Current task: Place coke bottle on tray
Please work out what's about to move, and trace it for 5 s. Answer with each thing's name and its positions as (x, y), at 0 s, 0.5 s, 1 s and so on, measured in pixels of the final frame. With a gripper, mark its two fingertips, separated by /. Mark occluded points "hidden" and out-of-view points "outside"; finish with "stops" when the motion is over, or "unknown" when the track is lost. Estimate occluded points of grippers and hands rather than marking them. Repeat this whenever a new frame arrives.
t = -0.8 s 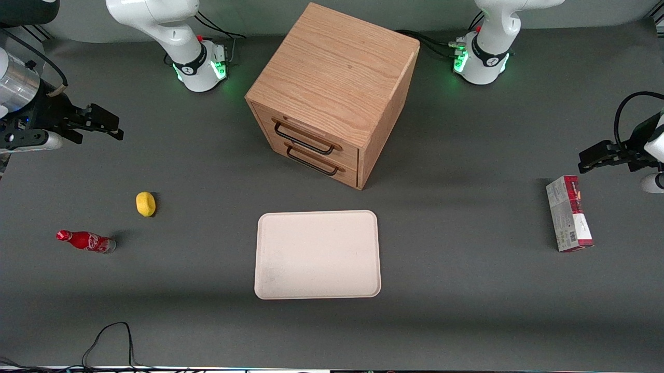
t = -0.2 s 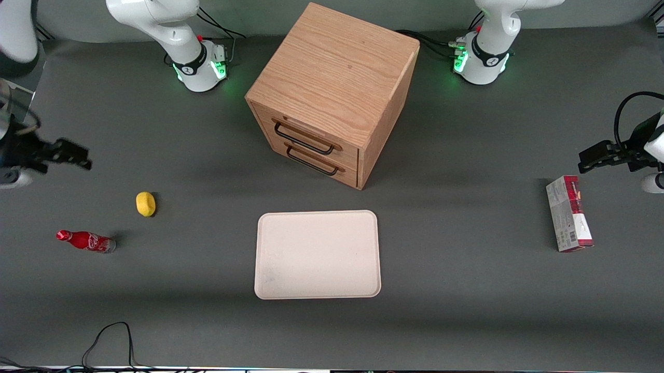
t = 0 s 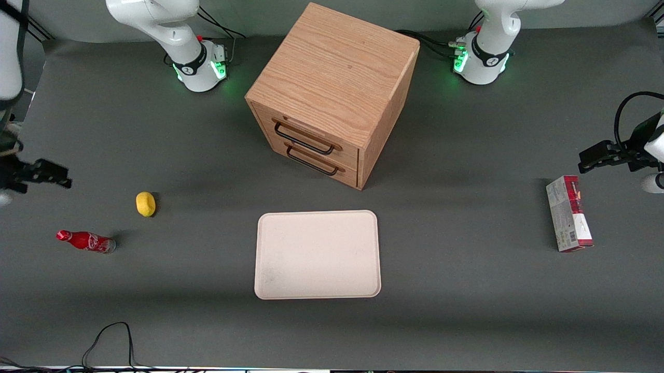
red coke bottle: (88, 241) (88, 241) (88, 241) (88, 241) (87, 244) (79, 239) (94, 231) (173, 234) (239, 250) (263, 275) (268, 277)
gripper: (28, 191)/(68, 186) (28, 226)/(63, 219) (44, 238)/(76, 231) (53, 238)/(82, 232) (65, 238)/(76, 236) (60, 241)/(71, 238) (49, 219)/(62, 215) (134, 218)/(147, 214) (225, 242)/(238, 238) (253, 273)/(264, 269) (257, 271)/(267, 267)

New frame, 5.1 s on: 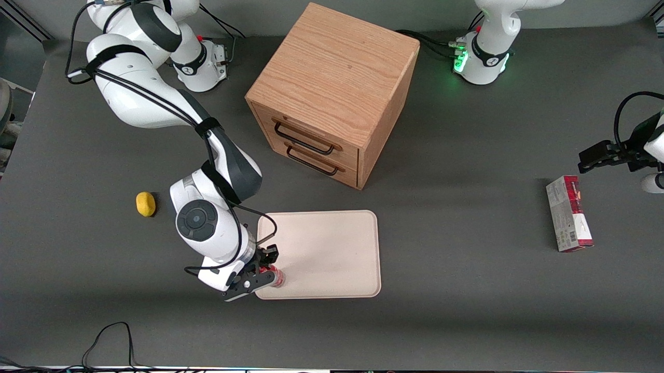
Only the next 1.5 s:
gripper: (257, 271)/(268, 267) (246, 274)/(274, 263) (223, 266)/(258, 257) (118, 217)/(154, 214)

